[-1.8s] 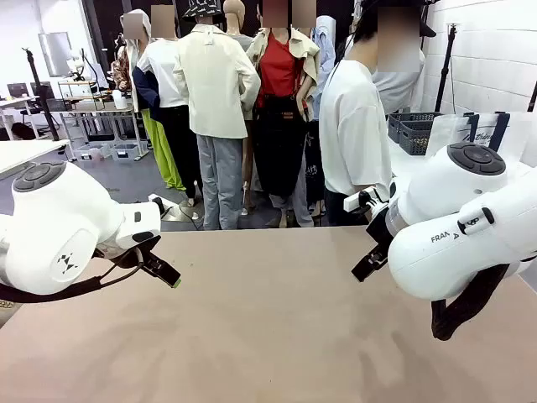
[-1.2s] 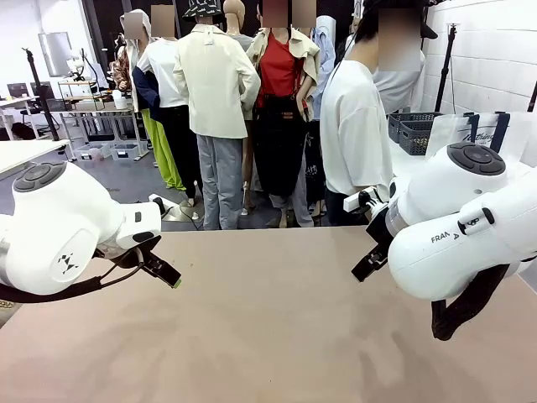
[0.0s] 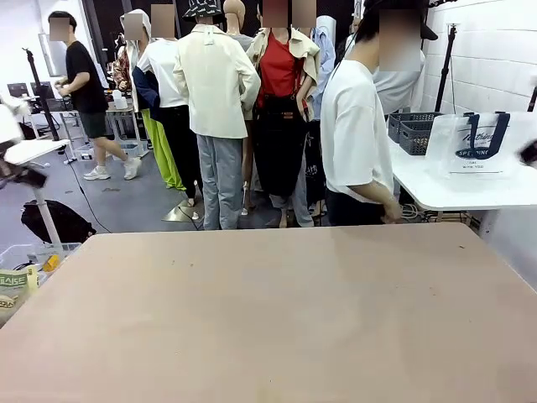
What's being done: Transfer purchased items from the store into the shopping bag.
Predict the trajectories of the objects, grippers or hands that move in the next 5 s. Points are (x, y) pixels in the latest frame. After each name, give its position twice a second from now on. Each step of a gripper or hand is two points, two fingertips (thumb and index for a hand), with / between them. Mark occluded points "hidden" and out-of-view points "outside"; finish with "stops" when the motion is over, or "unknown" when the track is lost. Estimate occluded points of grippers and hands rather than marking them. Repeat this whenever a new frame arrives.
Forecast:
white tote bag with navy handles: (478, 144) (478, 144) (478, 144) (481, 144) (470, 144) (434, 142) (383, 145) (319, 160) (290, 176) (283, 218) (281, 262)
hand on the left: (400, 217)/(395, 223) (420, 170)/(426, 174) (432, 150)/(444, 153) (436, 149)/(447, 153) (425, 148)/(435, 152) (386, 148)/(397, 152) (332, 152)/(343, 155) (289, 158)/(291, 163) (281, 169)/(275, 174) (281, 193)/(274, 199) (279, 213)/(271, 219)
hand on the right: outside outside outside outside outside outside (355, 208)/(359, 215) (346, 216)/(352, 223) (356, 230)/(362, 237) (360, 235)/(364, 243) (354, 234)/(358, 243)
robot's left gripper: (42, 184)/outside outside stops
robot's right gripper: outside/(525, 161) outside stops

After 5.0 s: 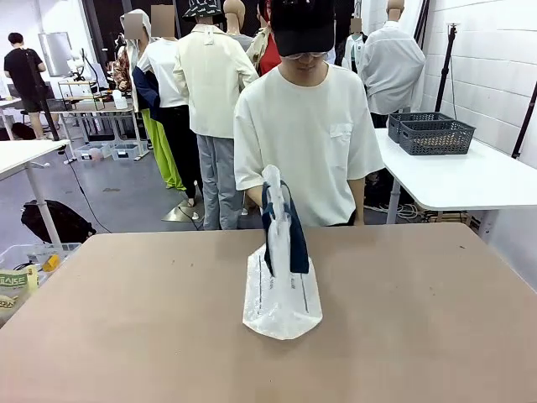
hand on the left: (279, 213)/(271, 219) (268, 210)/(262, 218) (253, 238)/(249, 247) (252, 239)/(249, 248) (250, 239)/(247, 249) outside outside outside outside outside outside
hand on the right: (354, 234)/(358, 243) (351, 233)/(355, 243) (344, 233)/(348, 242) (347, 234)/(351, 243) (348, 234)/(352, 243) (342, 226)/(346, 235) (341, 218)/(343, 226) outside outside outside outside
robot's left gripper: outside outside outside (116, 145)/(77, 143) (174, 139)/(137, 136) (181, 141)/(144, 139) (234, 152)/(199, 154) (250, 167)/(216, 170) (267, 185)/(233, 188) (272, 194)/(238, 196) (272, 201)/(242, 203)
robot's right gripper: outside outside outside (492, 135)/(452, 140) (450, 159)/(418, 162) (427, 166)/(395, 170) (352, 193)/(322, 188) (342, 191)/(311, 185) (303, 215)/(273, 210) (298, 229)/(268, 225) (304, 232)/(272, 230)

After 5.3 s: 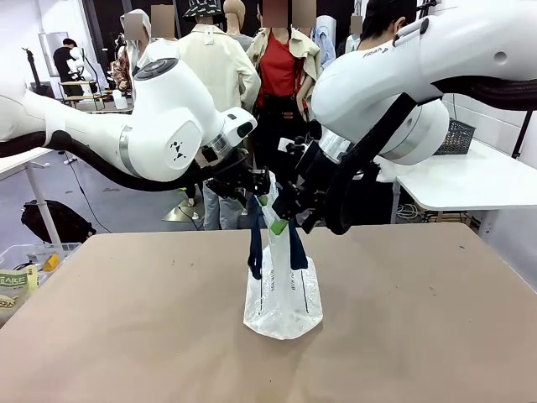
white tote bag with navy handles: (281, 263) (283, 259) (283, 254) (270, 242) (256, 230) (246, 223) (246, 233) (246, 243) (246, 249) stops
dark gray plastic basket: (436, 137) (437, 138) (440, 142) (434, 148) (428, 154) (418, 163) (388, 179) (358, 194) (344, 213) (353, 236) (359, 250)
brown spiral notebook: hidden hidden hidden hidden hidden (417, 164) hidden hidden hidden hidden (348, 254)
robot's left gripper: (267, 203)/(247, 205) (258, 208)/(255, 208) (249, 210)/(248, 210) (202, 193)/(202, 193) (178, 199)/(178, 199) (184, 189)/(184, 189) (188, 205)/(188, 205) (187, 218)/(187, 218) stops
robot's right gripper: (304, 232)/(275, 232) (296, 234)/(283, 234) (302, 233)/(301, 233) (317, 223)/(316, 223) (304, 217)/(304, 217) (306, 207)/(305, 208) (303, 228)/(302, 228) (299, 232)/(298, 233) stops

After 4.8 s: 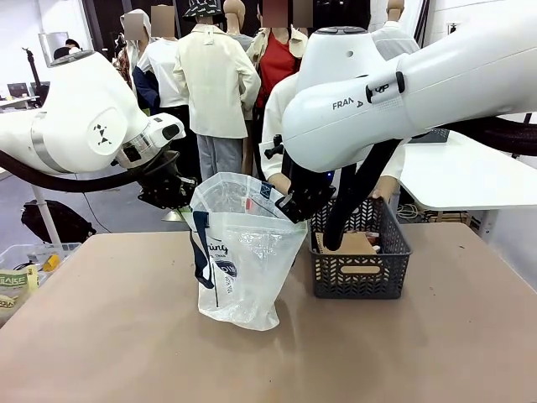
brown spiral notebook: (348, 254) (349, 254) (349, 255) (349, 255) (349, 255) (349, 255) (356, 233) (284, 157) (249, 186) (256, 245) (260, 247)
hand on the left: (314, 199)/(309, 211) outside outside outside outside (347, 237)/(353, 251) (336, 206)/(326, 220) (279, 131)/(268, 139) (250, 160)/(240, 174) (256, 162)/(248, 170) (356, 219)/(354, 232)
hand on the right: (374, 197)/(384, 207) (372, 196)/(381, 202) (371, 195)/(378, 198) (371, 195)/(378, 198) (371, 195)/(378, 198) (371, 196)/(382, 203) stops

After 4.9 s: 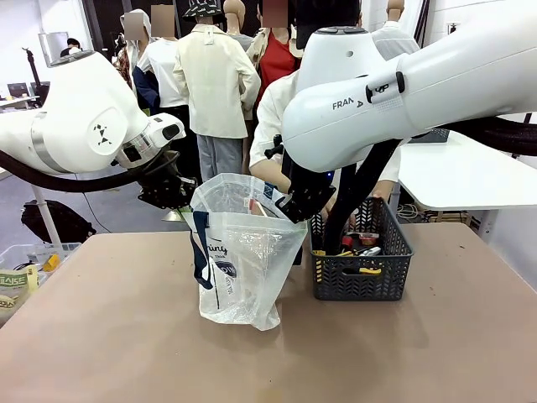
yellow tape measure: (366, 268) (366, 268) (360, 256) hidden (241, 199) hidden hidden hidden hidden hidden hidden
white and blue tube: (368, 254) (366, 253) (366, 237) hidden (265, 171) hidden hidden hidden hidden hidden hidden
black hand tool: (344, 269) (344, 269) (344, 269) (344, 269) (344, 269) (344, 269) (344, 269) (344, 269) (343, 268) (341, 262) (339, 256)
hand on the left: (353, 217)/(352, 228) (366, 230)/(363, 245) (373, 229)/(367, 243) outside (265, 181)/(253, 184) (262, 196)/(253, 207) (305, 226)/(296, 238) (351, 254)/(340, 264) (355, 259)/(348, 272) (350, 253)/(340, 265) (347, 248)/(335, 258)

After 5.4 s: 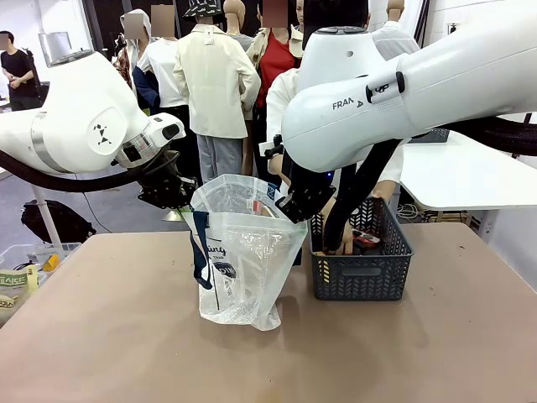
black hand tool: (339, 254) (310, 227) (280, 200) (253, 185) (243, 207) hidden hidden hidden hidden hidden hidden
hand on the left: (351, 249)/(339, 256) (323, 223)/(311, 229) (296, 196)/(283, 203) (268, 182)/(253, 189) (262, 187)/(248, 195) (312, 190)/(305, 197) (367, 237)/(357, 245) (358, 231)/(347, 238) (312, 199)/(302, 206) (273, 183)/(259, 190) (256, 189)/(237, 196)

